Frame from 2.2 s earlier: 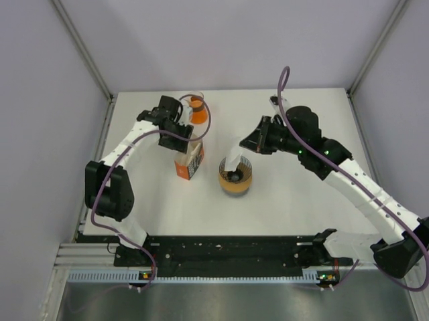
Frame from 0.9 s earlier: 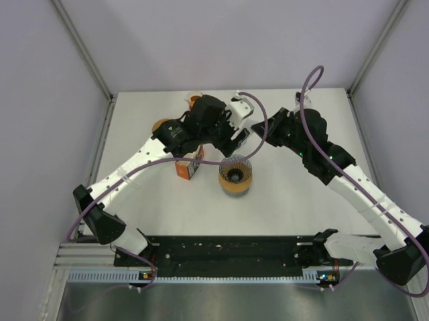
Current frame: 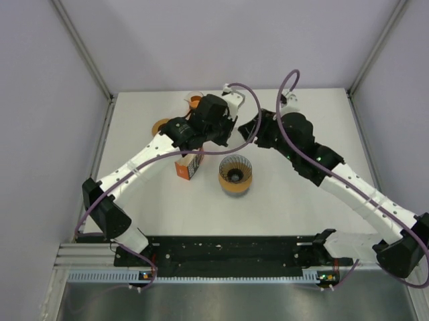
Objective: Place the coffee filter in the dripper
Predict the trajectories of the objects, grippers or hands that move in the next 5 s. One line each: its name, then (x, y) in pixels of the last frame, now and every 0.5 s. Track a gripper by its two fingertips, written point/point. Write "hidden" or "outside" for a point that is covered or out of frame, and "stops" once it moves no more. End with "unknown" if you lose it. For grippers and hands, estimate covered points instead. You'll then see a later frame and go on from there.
white paper coffee filter: (237, 132) (237, 131) (235, 129) (233, 136) (228, 153) (228, 162) (233, 163) (230, 168) (232, 168) stops
robot's left gripper: (229, 135)/(229, 135) (230, 136)/(230, 136) (221, 130)/(221, 130) (211, 132)/(228, 139) (209, 136)/(224, 143) (220, 153)/(220, 153) (221, 159)/(221, 159) (223, 161)/(223, 161) (224, 161)/(224, 161) (224, 162)/(224, 162) (214, 150)/(225, 154)
robot's right gripper: (240, 127)/(253, 130) (237, 133)/(250, 133) (251, 130)/(251, 130) (240, 134)/(240, 134) (235, 157)/(235, 157) (243, 162)/(243, 162) (246, 163)/(247, 163) (240, 148)/(245, 147) (235, 161)/(235, 161) (236, 165)/(236, 165) (233, 168)/(233, 168)

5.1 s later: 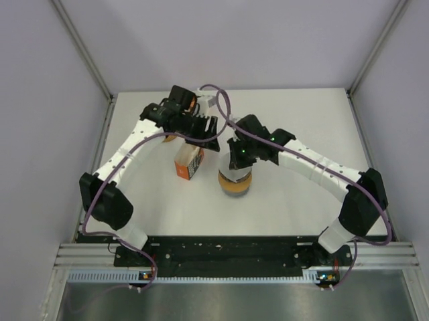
robot's left gripper: (208, 147)/(219, 149) (205, 161)/(217, 158) (212, 167)/(220, 165) (212, 169)/(221, 167) (213, 166)/(221, 164) (220, 167)/(220, 167) stops
robot's right gripper: (230, 167)/(230, 167) (231, 173)/(231, 173) (231, 176)/(232, 176) (232, 176)/(232, 176) (232, 174)/(232, 174) (232, 172)/(232, 172) (230, 172)/(231, 171) (220, 164)/(229, 158) (224, 183)/(232, 167) (223, 189)/(228, 173) (226, 179)/(227, 178)

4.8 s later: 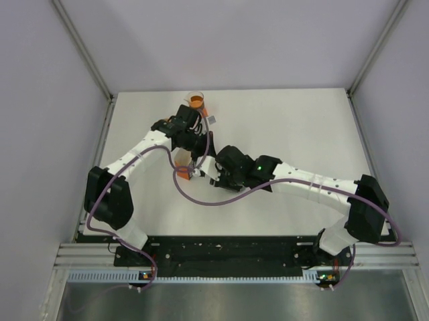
robot's left gripper: (220, 166)/(220, 166) (218, 164)/(222, 163) (218, 163)/(222, 163) (218, 163)/(222, 162) (218, 163)/(222, 162) (218, 163)/(222, 162) (216, 161)/(223, 160) (211, 158)/(221, 158) (208, 157)/(219, 158) (208, 158)/(218, 159) (206, 162)/(216, 164)
robot's right gripper: (226, 184)/(227, 178) (225, 178)/(226, 176) (220, 188)/(223, 172) (222, 169)/(238, 149) (230, 163)/(251, 152) (233, 169)/(242, 163) (234, 165)/(237, 162) (232, 161)/(233, 160) (229, 169)/(241, 159) (228, 168)/(244, 155) (232, 169)/(248, 158)

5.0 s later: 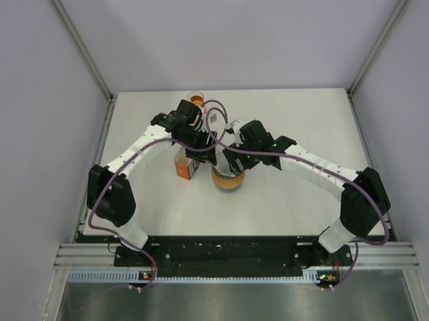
white paper coffee filter: (228, 164) (229, 163) (229, 163) (229, 164) (229, 165) (229, 165) (229, 165) (229, 164) (231, 163) (239, 161) (261, 147)
glass dripper with wooden collar on grey server: (228, 171) (229, 171) (229, 171) (229, 171) (229, 172) (229, 172) (229, 172) (229, 172) (232, 171) (239, 168) (260, 155)
robot's left gripper: (206, 162)/(216, 164) (206, 162)/(216, 165) (206, 161)/(216, 164) (206, 160)/(216, 164) (207, 159)/(220, 164) (208, 150)/(223, 156) (189, 137)/(206, 142) (161, 129)/(180, 131) (156, 129)/(174, 130) stops
robot's right gripper: (232, 169)/(248, 158) (236, 166)/(252, 156) (238, 165)/(255, 156) (236, 166)/(253, 157) (235, 164)/(251, 155) (233, 157)/(249, 146) (224, 169)/(230, 161) (204, 193)/(204, 193) (212, 189)/(212, 188) (224, 186)/(224, 186) (262, 171)/(262, 171)

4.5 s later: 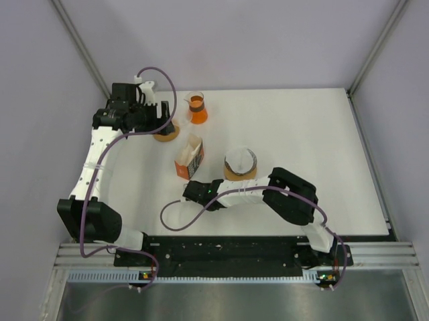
white paper coffee filter: (240, 160) (263, 146) (285, 132) (293, 129) stops
glass dripper with wooden collar on grey server: (240, 168) (261, 154) (282, 140) (287, 138) stops
orange glass carafe: (196, 108) (196, 108) (196, 108) (196, 108) (196, 108) (196, 109) (194, 108) (227, 131) (227, 167) (229, 172) (230, 173)
robot's left gripper: (155, 129)/(174, 129) (155, 129)/(173, 129) (156, 128)/(174, 129) (167, 101)/(182, 103) (193, 99)/(205, 107) (194, 100)/(204, 108) (203, 108)/(203, 108) (232, 126)/(232, 127) (236, 167)/(236, 167) (235, 171)/(238, 181) (233, 138)/(242, 154)
robot's right gripper: (226, 185)/(226, 185) (265, 170)/(265, 170) (277, 161)/(278, 160) (245, 153)/(257, 141) (247, 158)/(260, 146) (250, 161)/(264, 148) (252, 163)/(266, 150) (268, 142)/(291, 132) (283, 132)/(311, 127) stops

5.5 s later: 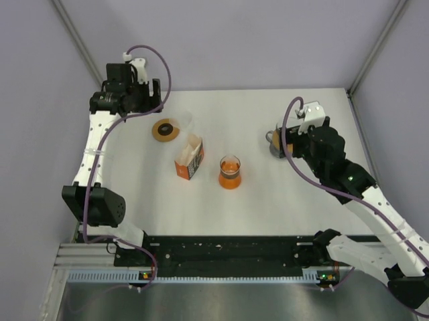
wooden ring holder: (166, 130) (166, 130) (166, 130) (166, 130) (166, 130) (165, 129) (161, 126) (157, 105) (178, 105) (209, 118) (216, 126)
robot's left gripper: (142, 106)/(163, 106) (132, 118)/(149, 115) (145, 122)/(155, 120) (152, 129)/(162, 127) (157, 129)/(164, 128) (155, 129)/(162, 129) (157, 126)/(157, 126) (149, 103)/(149, 103) (173, 101)/(173, 101) (207, 115)/(207, 115) (216, 124)/(216, 124)
robot's right gripper: (280, 137)/(307, 130) (279, 138)/(305, 131) (278, 139)/(305, 132) (278, 139)/(304, 132) (278, 139)/(304, 132) (278, 140)/(304, 132) (277, 140)/(303, 132) (266, 147)/(289, 135) (251, 145)/(271, 130) (227, 131)/(244, 111) (218, 128)/(231, 108)

